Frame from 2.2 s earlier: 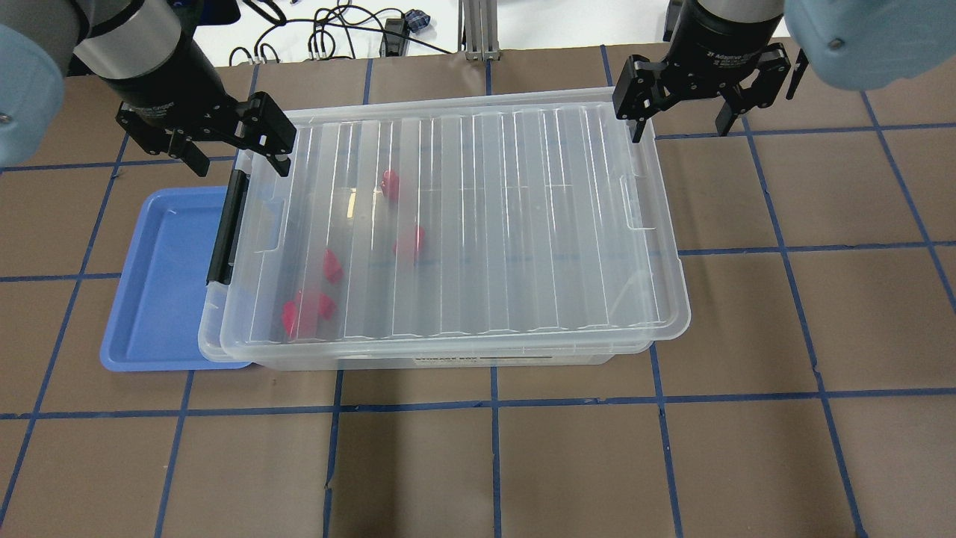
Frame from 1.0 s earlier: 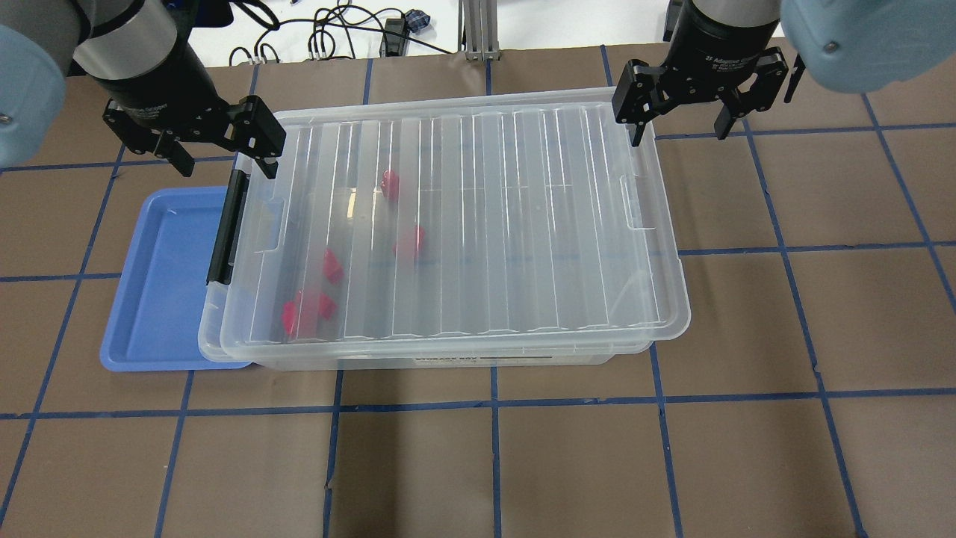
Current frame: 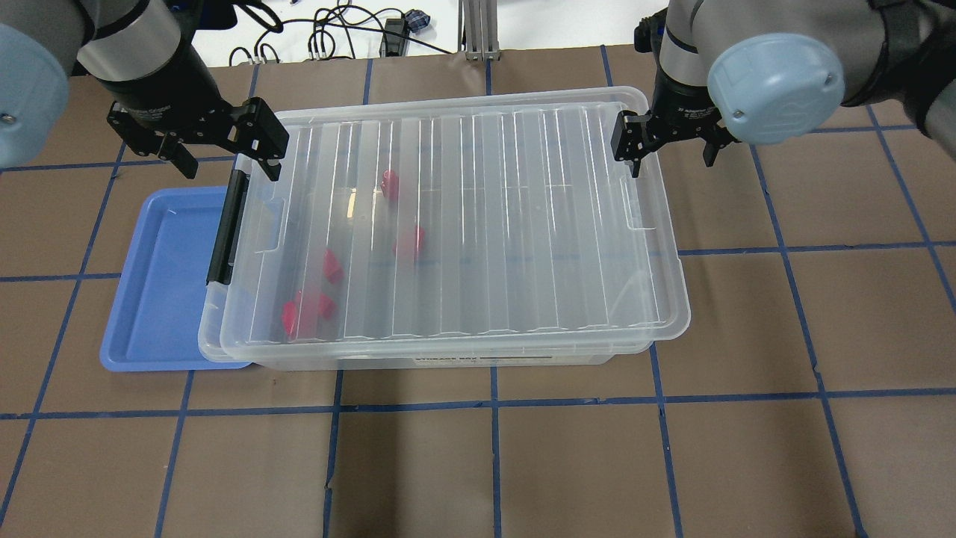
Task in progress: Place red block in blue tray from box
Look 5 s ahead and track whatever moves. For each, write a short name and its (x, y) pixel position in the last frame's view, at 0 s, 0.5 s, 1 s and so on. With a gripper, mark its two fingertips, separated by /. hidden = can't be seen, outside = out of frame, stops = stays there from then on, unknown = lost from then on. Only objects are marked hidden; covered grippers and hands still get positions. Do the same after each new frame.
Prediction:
clear plastic lid: (451, 221) (451, 221) (451, 221) (477, 220) (511, 219) (544, 217) (576, 215) (591, 214) stops
robot's left gripper: (198, 173)/(274, 174) (202, 176)/(278, 179) (228, 184)/(304, 191) (242, 186)/(316, 194) (240, 184)/(315, 191) (262, 189)/(333, 185) (274, 194)/(342, 188) (278, 198)/(343, 192) (278, 201)/(340, 192) (286, 209)/(345, 195) (291, 227)/(347, 211)
robot's right gripper: (639, 174)/(706, 164) (643, 189)/(708, 177) (652, 198)/(718, 183) (679, 193)/(746, 178) (712, 186)/(781, 173) (745, 184)/(815, 172) (771, 183)/(843, 173) (788, 183)/(862, 175) (789, 174)/(864, 166) (708, 126)/(782, 122) (686, 126)/(763, 127)

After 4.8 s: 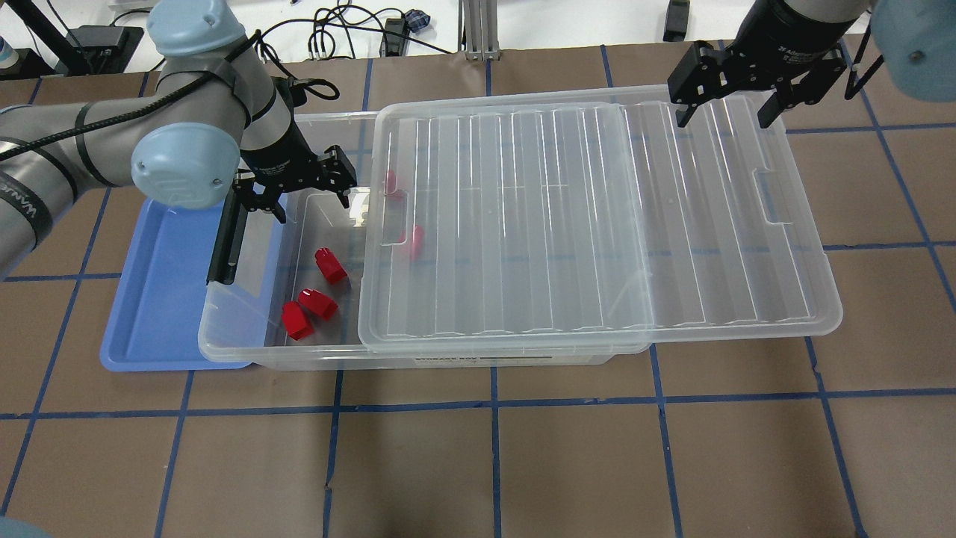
red block: (330, 266) (330, 266) (330, 266) (330, 266) (330, 266) (326, 258) (310, 217) (268, 184) (197, 188) (146, 215) (171, 248)
robot's left gripper: (287, 216)/(344, 202) (296, 239)/(350, 222) (307, 259)/(358, 242) (306, 271)/(356, 254) (309, 280)/(354, 263) (323, 270)/(342, 264) (309, 230)/(328, 223) (273, 183)/(296, 178) (182, 180)/(206, 182) (139, 223)/(159, 224) (174, 264)/(193, 264)
robot's right gripper: (683, 120)/(758, 120) (689, 128)/(767, 129) (691, 131)/(770, 131) (693, 134)/(771, 134) (693, 134)/(771, 134) (693, 133)/(771, 134) (694, 133)/(772, 134) (712, 134)/(790, 134) (801, 139)/(880, 136) (846, 158)/(921, 153) (826, 194)/(893, 187)

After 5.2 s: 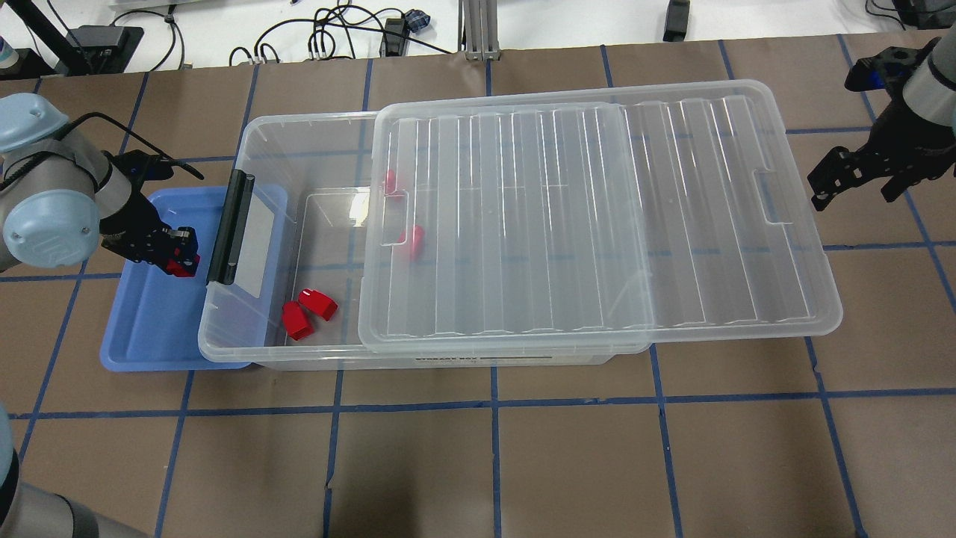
clear plastic lid: (595, 214) (571, 216) (538, 218) (474, 222) (451, 223) stops
red block: (181, 262) (193, 281) stops
robot's left gripper: (176, 269)/(195, 269) (148, 254)/(199, 250) (162, 205)/(227, 198) (229, 190)/(302, 189) (225, 187)/(303, 184) (198, 188)/(277, 181) (190, 180)/(270, 173) (200, 167)/(279, 161) (197, 166)/(277, 160) (191, 167)/(272, 161) (189, 171)/(270, 167)
robot's right gripper: (819, 203)/(885, 195) (809, 208)/(874, 200) (760, 205)/(823, 196) (688, 205)/(750, 193) (674, 196)/(737, 182) (681, 128)/(758, 118) (665, 119)/(743, 110) stops

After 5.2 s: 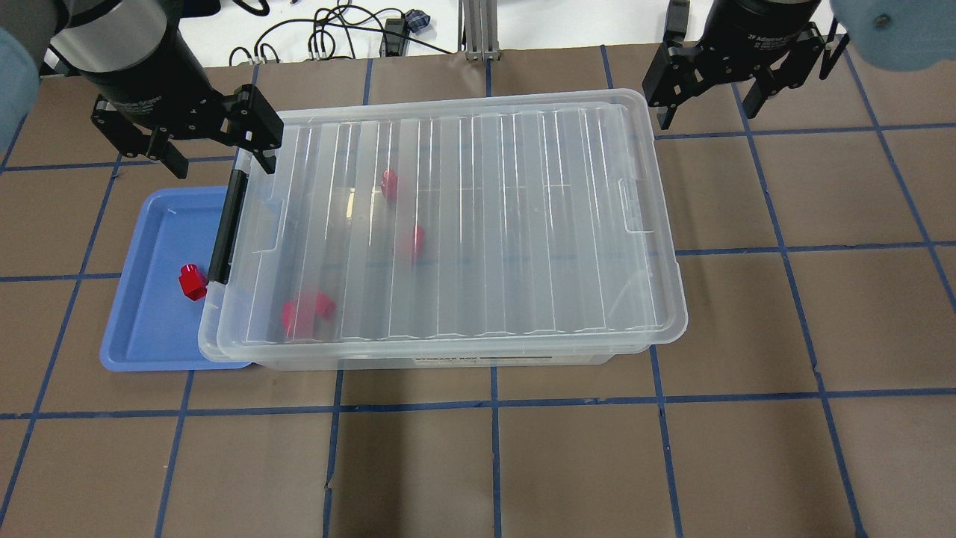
robot's left gripper: (189, 171)/(269, 166) (193, 173)/(272, 168) (194, 182)/(273, 177) (193, 182)/(272, 177) (202, 187)/(281, 183) (220, 184)/(297, 180) (232, 178)/(307, 175) (234, 168)/(311, 166) (213, 164)/(290, 158) (216, 168)/(292, 163) (229, 165)/(303, 162)

